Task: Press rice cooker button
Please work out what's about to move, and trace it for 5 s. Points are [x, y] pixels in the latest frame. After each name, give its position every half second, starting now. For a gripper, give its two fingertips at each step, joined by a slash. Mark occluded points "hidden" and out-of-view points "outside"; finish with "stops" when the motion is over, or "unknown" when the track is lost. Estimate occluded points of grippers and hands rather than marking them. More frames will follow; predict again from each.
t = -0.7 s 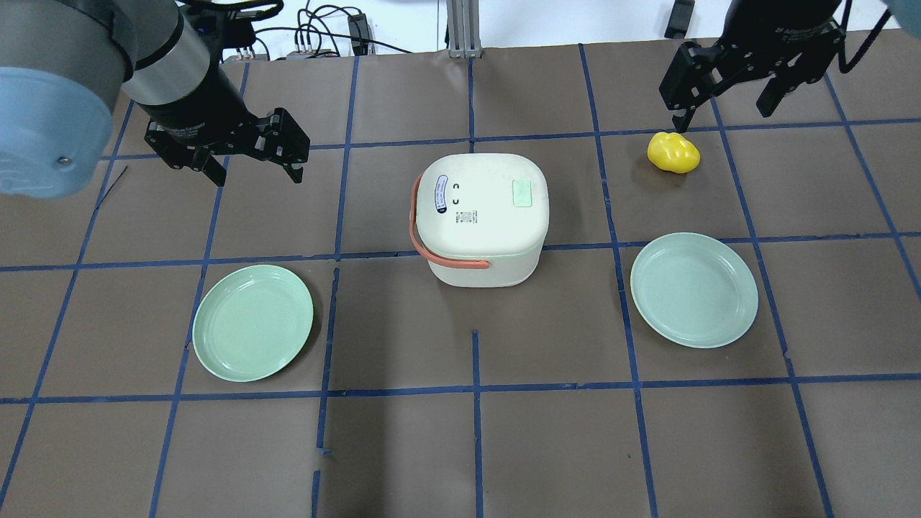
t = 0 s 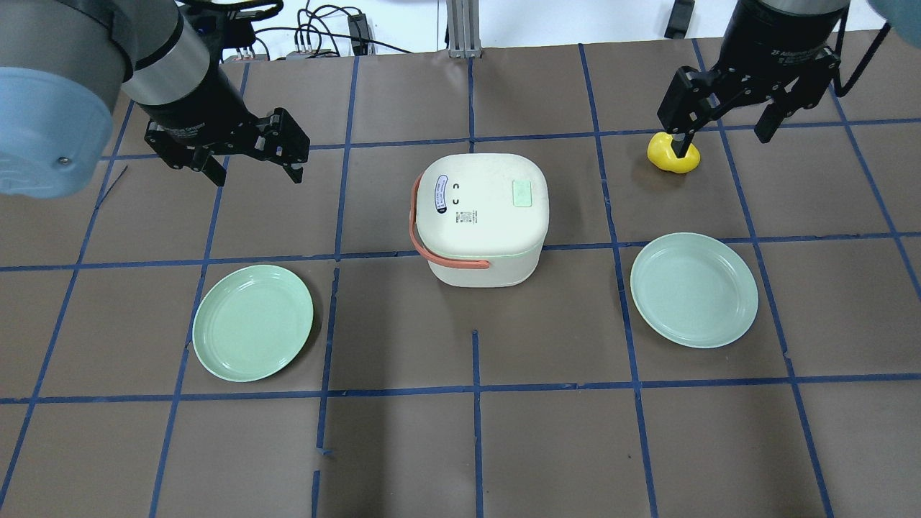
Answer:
robot's right gripper: [679, 151]/[757, 137] [658, 140]/[736, 127] [554, 143]/[624, 133] [525, 165]/[538, 164] [528, 169]/[529, 169] [527, 177]/[527, 177] [526, 184]/[526, 184] [526, 190]/[527, 190] [526, 183]/[527, 183] [514, 125]/[539, 125] [517, 63]/[587, 66]

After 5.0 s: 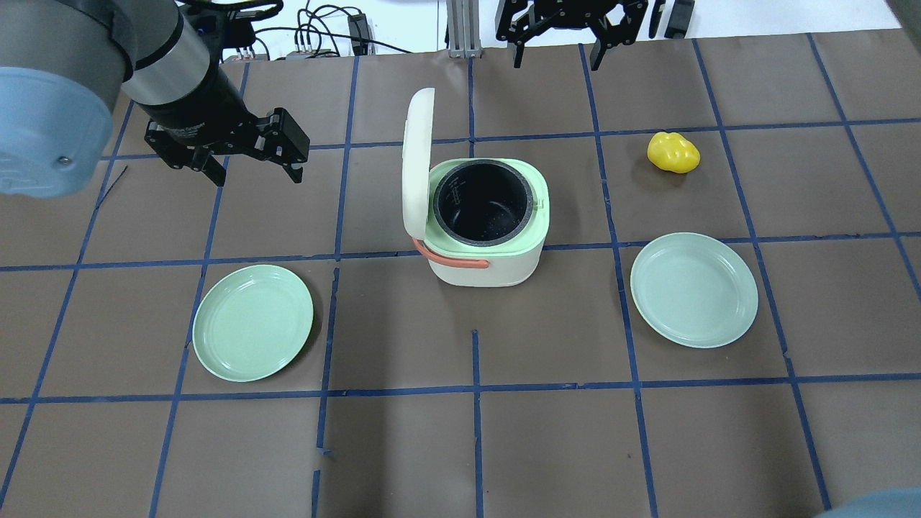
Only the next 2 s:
robot's right gripper: [522, 63]/[592, 65] [583, 92]/[655, 90] [645, 126]/[720, 125] [654, 134]/[729, 133] [651, 136]/[725, 136]

